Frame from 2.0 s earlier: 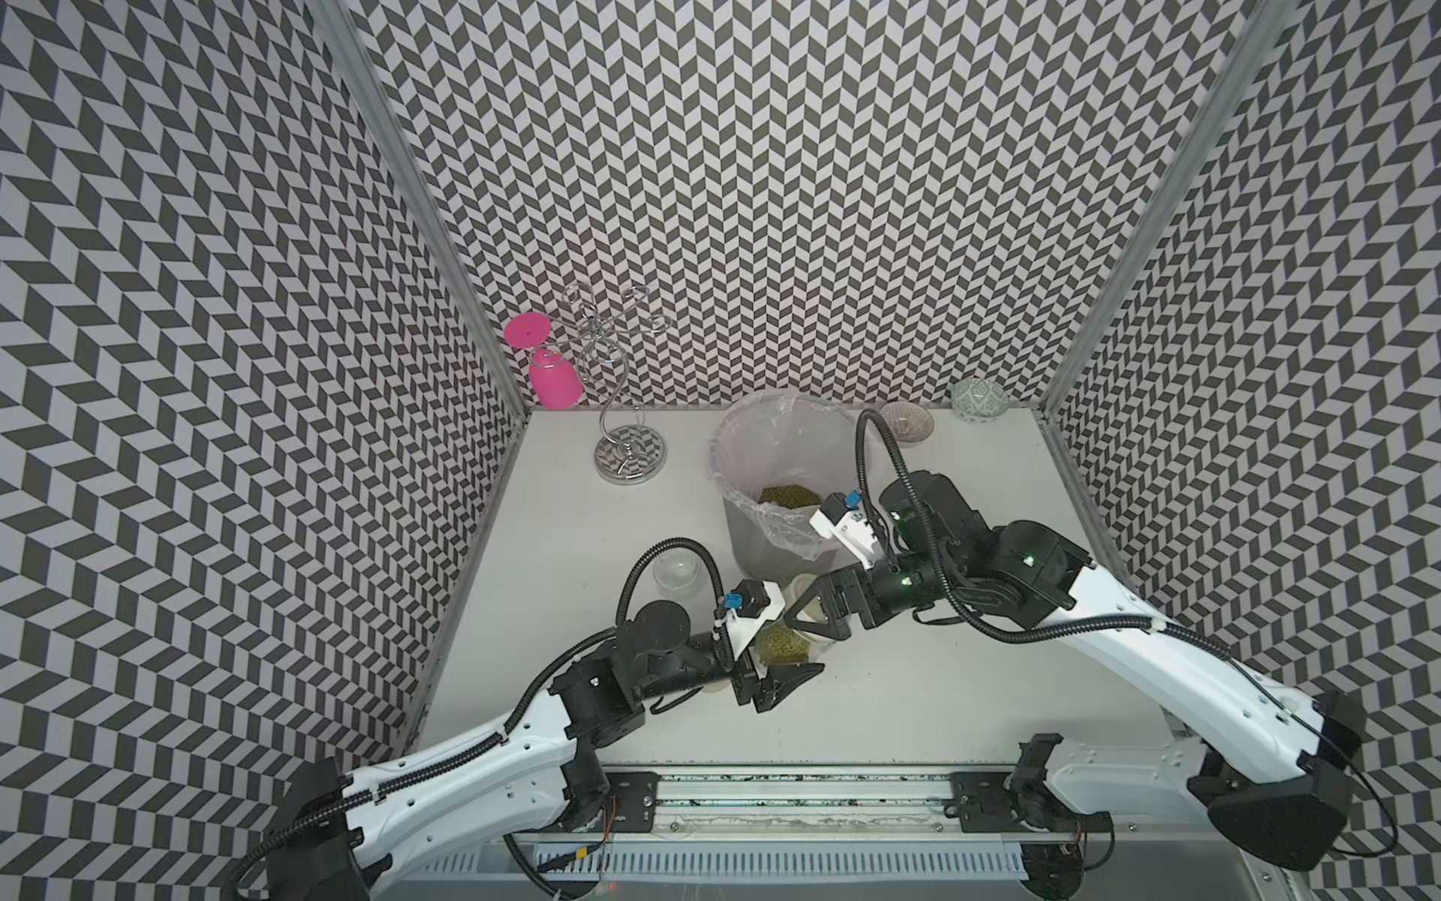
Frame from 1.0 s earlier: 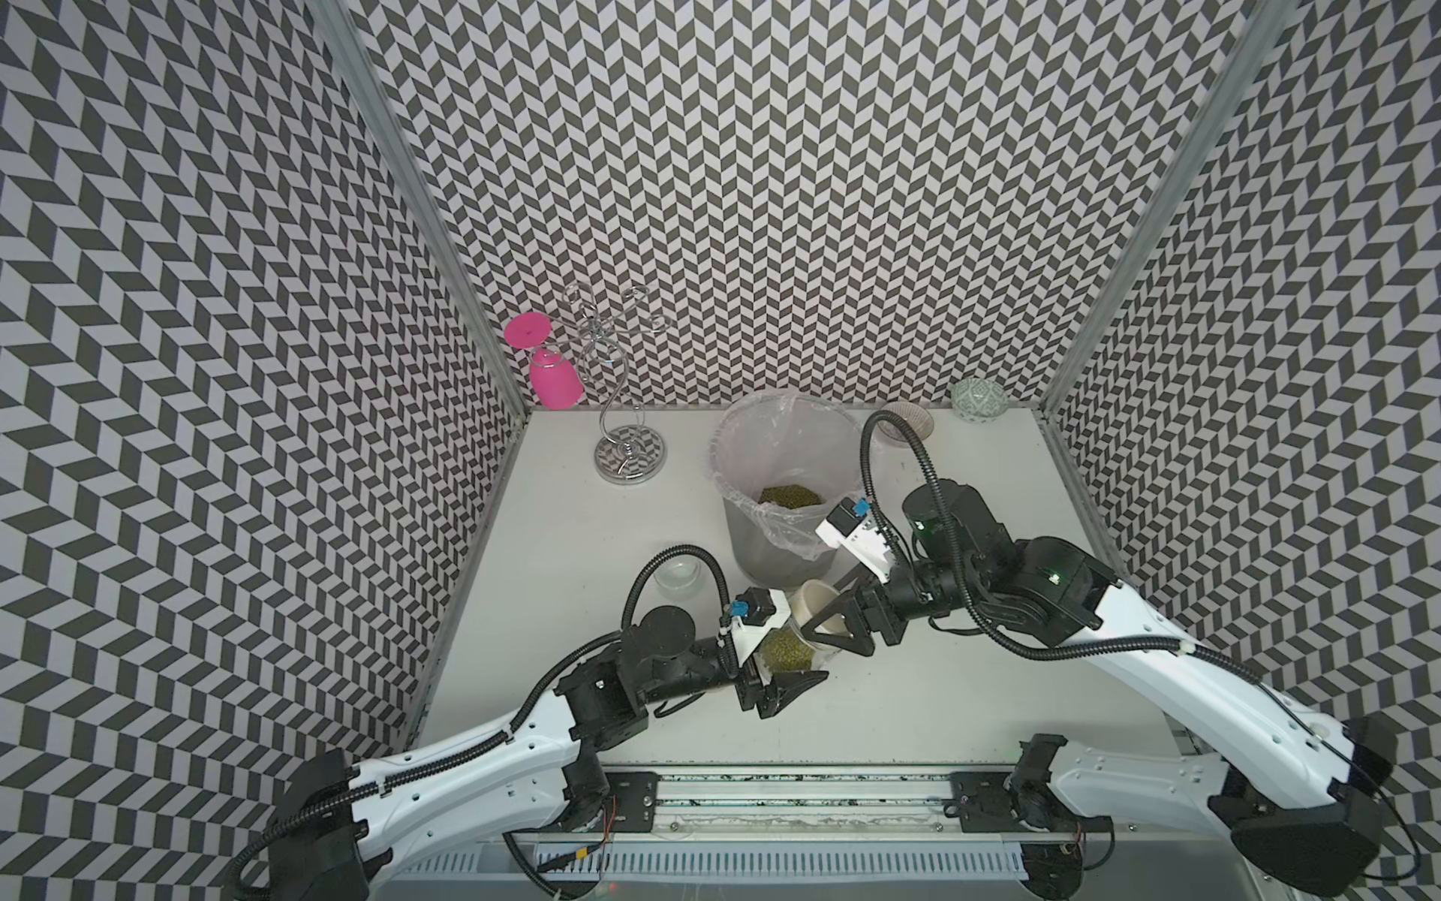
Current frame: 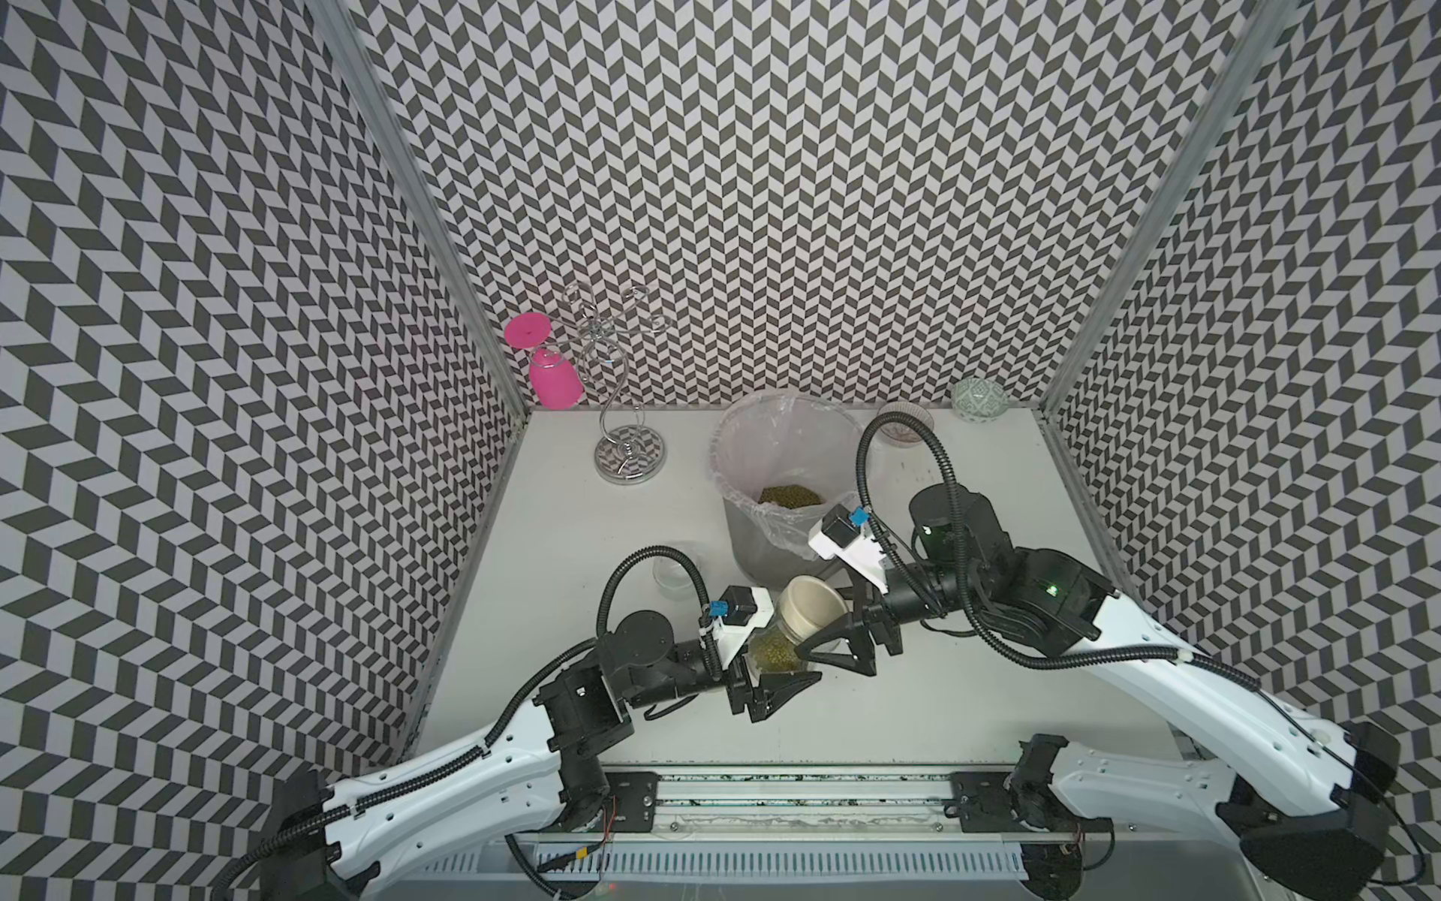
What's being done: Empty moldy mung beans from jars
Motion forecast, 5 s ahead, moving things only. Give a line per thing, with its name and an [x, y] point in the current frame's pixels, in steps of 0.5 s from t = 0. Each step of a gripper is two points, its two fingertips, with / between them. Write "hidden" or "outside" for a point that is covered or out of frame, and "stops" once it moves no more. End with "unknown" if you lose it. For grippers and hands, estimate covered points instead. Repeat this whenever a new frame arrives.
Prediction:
glass mung bean jar: [788, 635] [792, 631] [793, 630] [794, 629] [795, 629] [797, 628] [792, 625] [789, 624] [782, 553] [770, 478] [761, 444]
beige jar lid: [813, 606] [813, 602] [814, 601] [815, 599] [817, 597] [862, 545] [892, 600] [896, 617] stops
robot's left gripper: [795, 610]/[819, 670] [797, 609]/[821, 668] [797, 610]/[823, 666] [798, 607]/[824, 664] [801, 611]/[825, 668] [800, 610]/[824, 666] [795, 606]/[820, 663] [788, 607]/[815, 663] [784, 562]/[819, 612] [753, 449]/[794, 487] [756, 427]/[788, 467]
robot's right gripper: [797, 653]/[803, 596] [791, 621]/[817, 593] [791, 608]/[817, 591] [793, 615]/[814, 588] [798, 631]/[805, 581] [827, 568]/[849, 528] [875, 589]/[914, 582] [863, 610]/[914, 606] [865, 504]/[912, 484] [818, 455]/[843, 425] [792, 443]/[806, 412]

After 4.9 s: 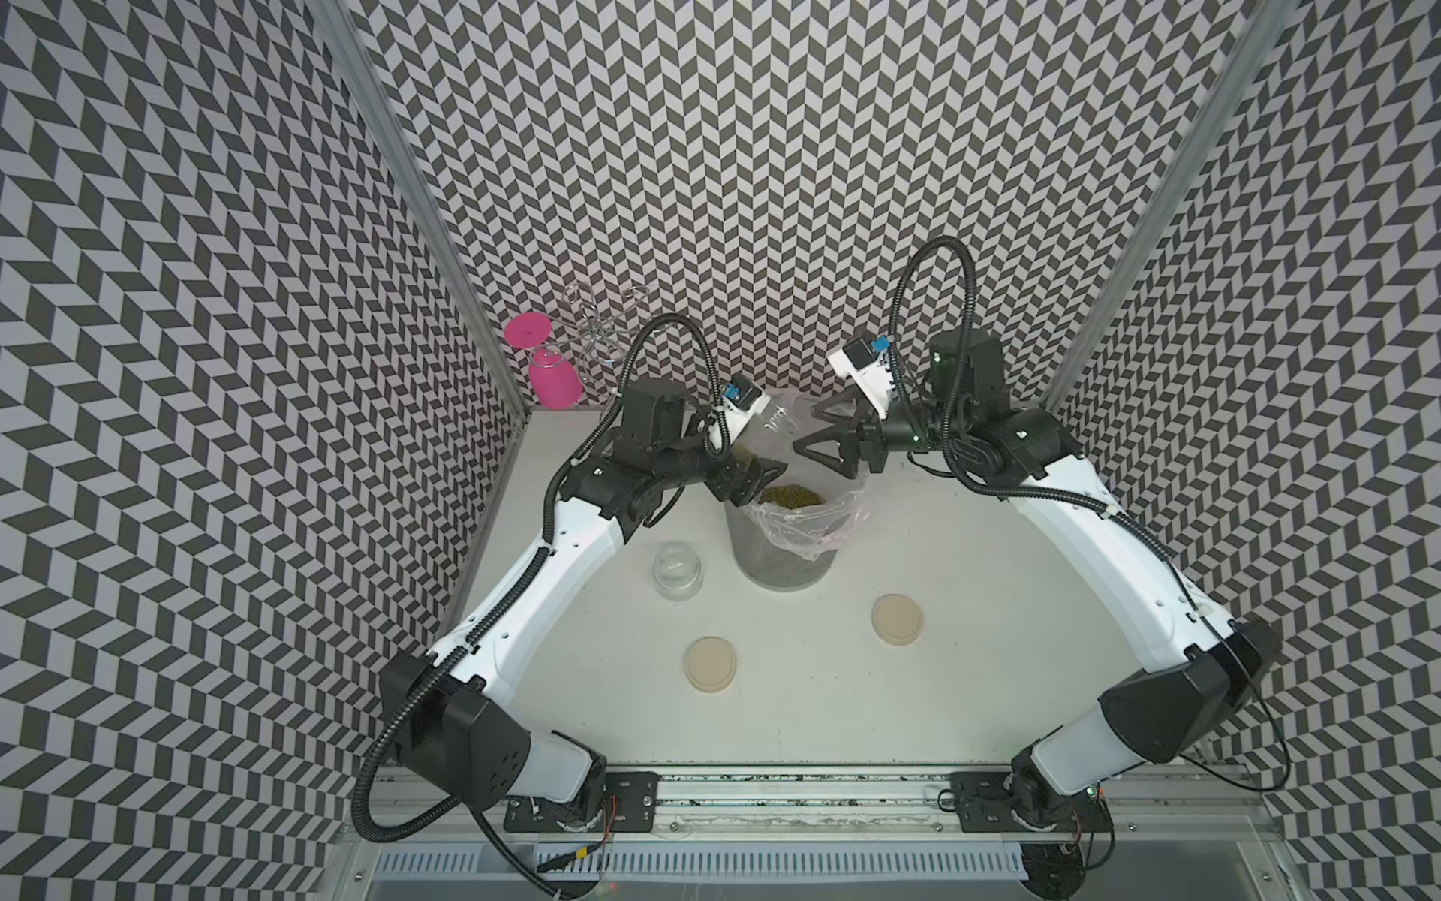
glass mung bean jar: [759, 441] [768, 453] [771, 457] [775, 461] [781, 464] [787, 466] [793, 469] [793, 469] [793, 462] [791, 447] [782, 439]
robot's left gripper: [750, 428]/[784, 466] [768, 438]/[794, 479] [773, 440]/[793, 487] [776, 448]/[794, 494] [780, 451]/[797, 498] [792, 454]/[809, 502] [795, 453]/[812, 502] [797, 453]/[812, 503] [794, 451]/[810, 503] [774, 419]/[802, 484] [748, 427]/[795, 440]
robot's right gripper: [796, 445]/[812, 413] [785, 444]/[792, 425] [800, 445]/[800, 433] [797, 451]/[796, 444] [791, 454]/[790, 447] [835, 432]/[840, 419] [816, 462]/[820, 450] [805, 469]/[805, 466] [802, 468]/[802, 466] [808, 446]/[808, 445] [813, 437]/[813, 436]

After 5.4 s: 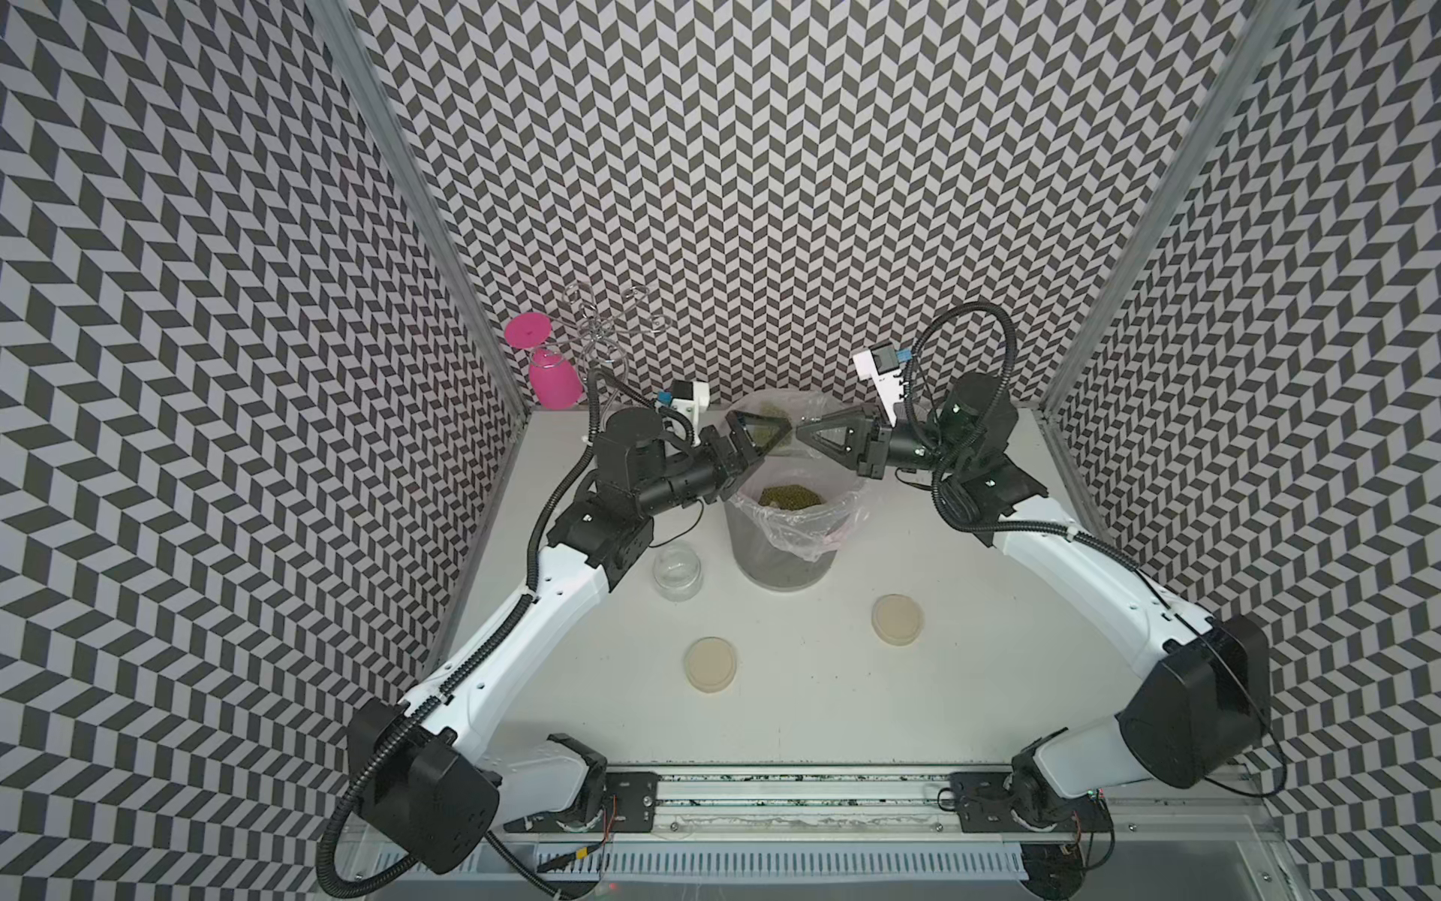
glass mung bean jar: [775, 432] [780, 426] [784, 424] [788, 428] [795, 432] [793, 416] [772, 400] [775, 405] [790, 420] [813, 435] [799, 435]
robot's left gripper: [765, 456]/[790, 425] [787, 445]/[791, 404] [796, 440]/[792, 395] [798, 438]/[795, 400] [799, 445]/[803, 410] [789, 422]/[802, 392] [770, 402]/[798, 385] [764, 413]/[802, 410] [767, 413]/[817, 422] stops
robot's right gripper: [797, 432]/[797, 429] [779, 441]/[780, 437] [780, 446]/[781, 441] [780, 449]/[781, 445] [771, 488]/[779, 454] [827, 486]/[840, 447] [858, 484]/[873, 447] [864, 484]/[880, 446] [864, 486]/[883, 450] [872, 481]/[894, 446] [879, 472]/[904, 441]

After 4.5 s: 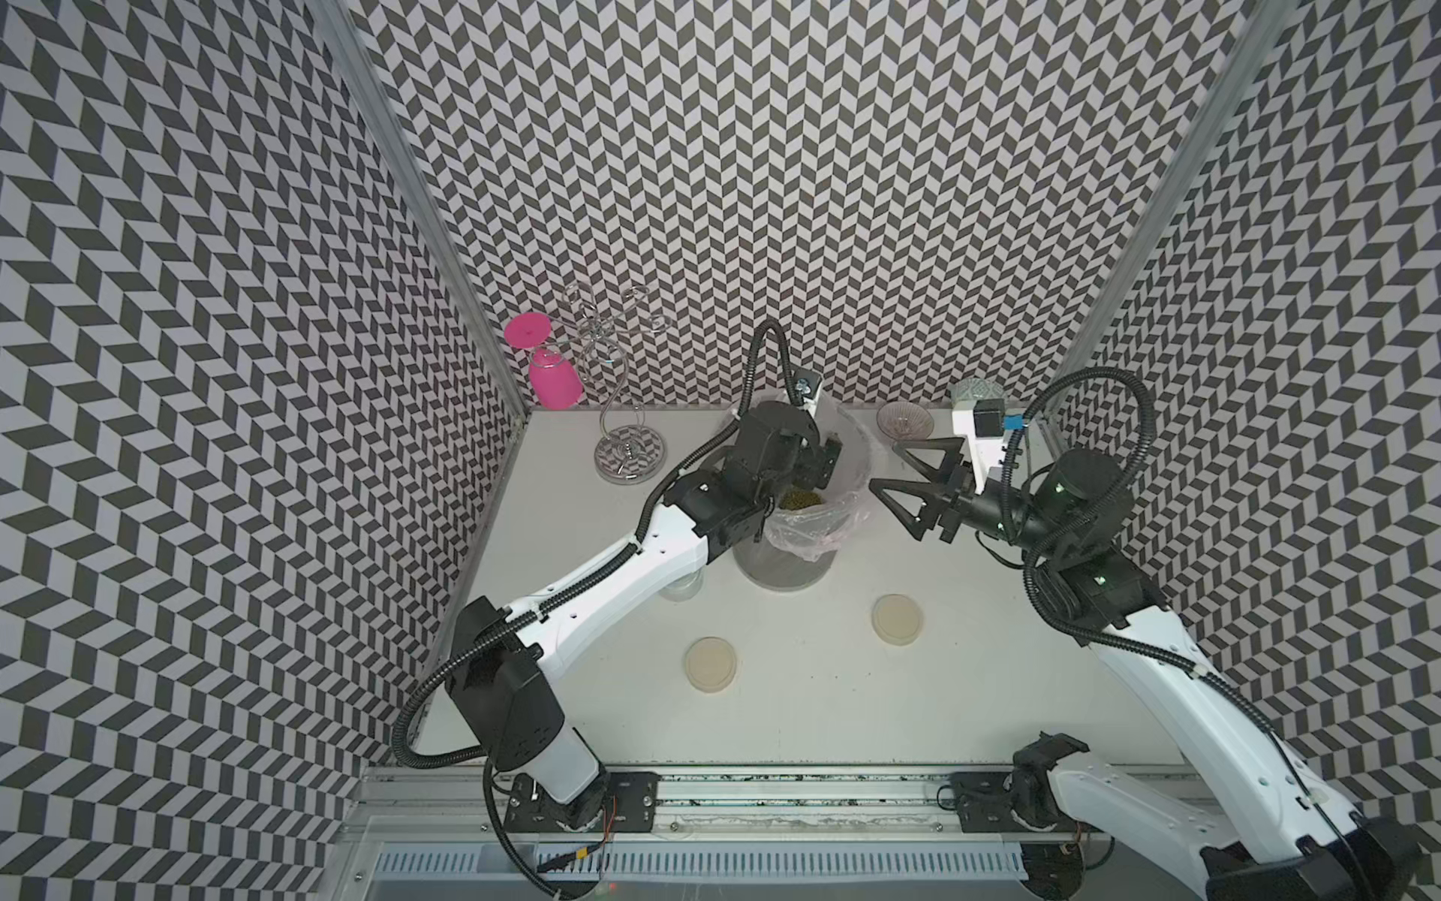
glass mung bean jar: [813, 435] [799, 435] [794, 436] [799, 429] [775, 408] [775, 419] [789, 441] [789, 423] [798, 426] [770, 417] [767, 407]
robot's left gripper: [777, 413]/[830, 434] [771, 408]/[821, 432] [772, 413]/[814, 440] [770, 417]/[818, 441] [731, 394]/[784, 397] [771, 416]/[820, 421] [775, 422]/[823, 441] [771, 384]/[827, 399] [771, 426]/[823, 438] [751, 416]/[801, 422] [771, 417]/[813, 415]
robot's right gripper: [872, 481]/[894, 446] [879, 472]/[904, 441] [882, 470]/[908, 441] [884, 469]/[910, 441] [886, 473]/[911, 446] [890, 474]/[916, 446] [893, 474]/[919, 446] [890, 477]/[915, 449] [889, 478]/[913, 450] [882, 488]/[894, 463] [808, 507]/[801, 474]

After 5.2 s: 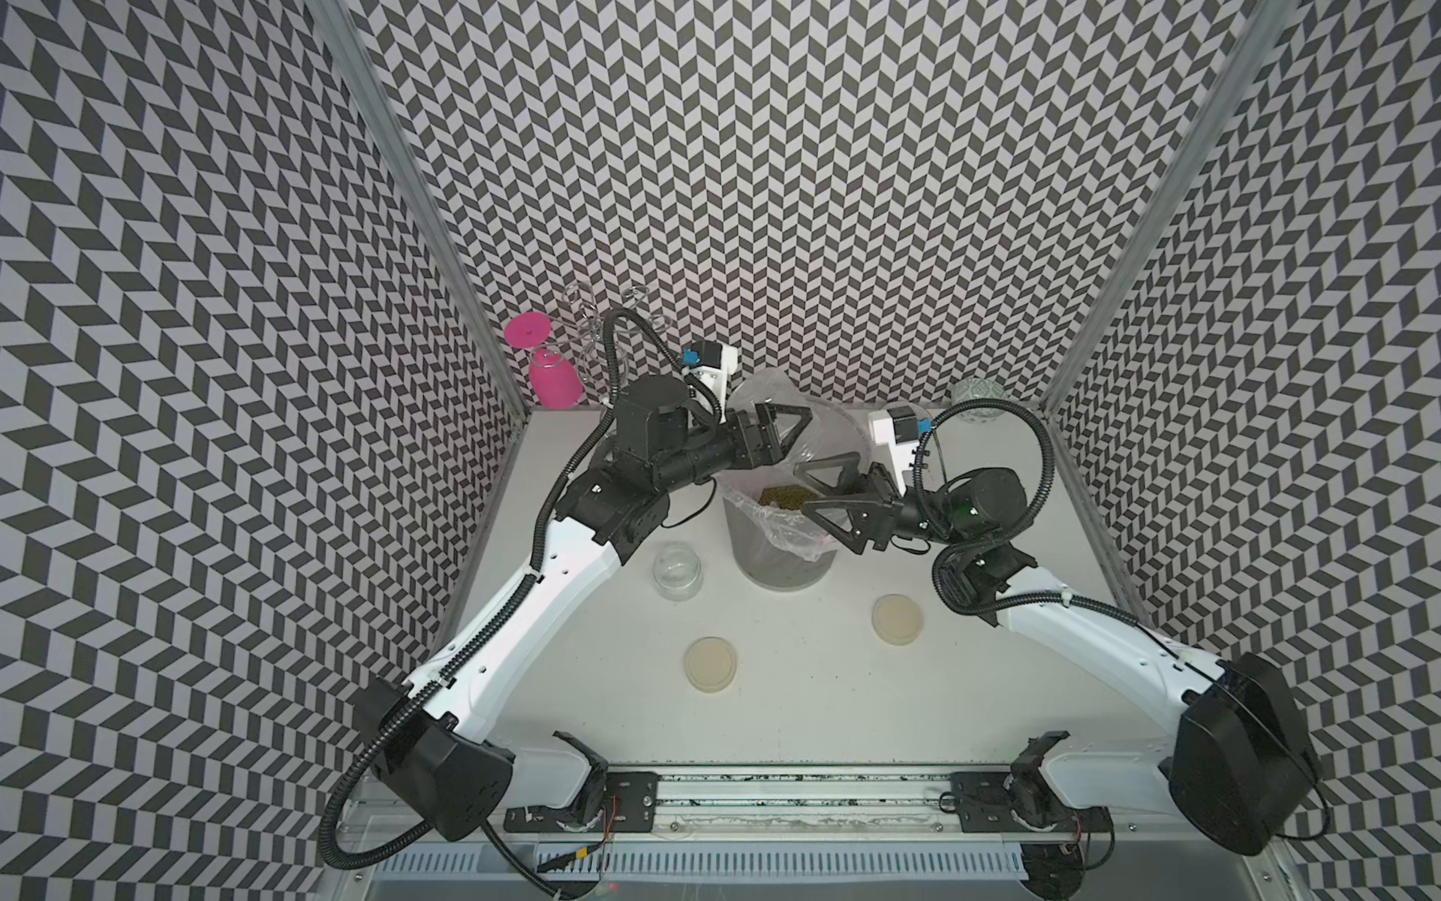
glass mung bean jar: [770, 412] [765, 412] [764, 408] [765, 405] [771, 414] [797, 420] [885, 414] [939, 444] [918, 504] [898, 521] [888, 517]
robot's left gripper: [769, 418]/[808, 414] [759, 416]/[791, 408] [765, 410]/[790, 401] [767, 416]/[789, 405] [770, 425]/[792, 411] [768, 440]/[792, 426] [710, 397]/[743, 391] [690, 433]/[733, 426] [684, 447]/[730, 442] [679, 457]/[725, 454] [672, 456]/[719, 452]
robot's right gripper: [804, 501]/[798, 468] [800, 470]/[796, 441] [778, 448]/[771, 425] [767, 438]/[764, 430] [772, 440]/[770, 434] [787, 445]/[787, 440] [868, 417]/[871, 416] [916, 458]/[921, 459] [891, 519]/[897, 519] [877, 517]/[884, 517] [862, 500]/[890, 502]

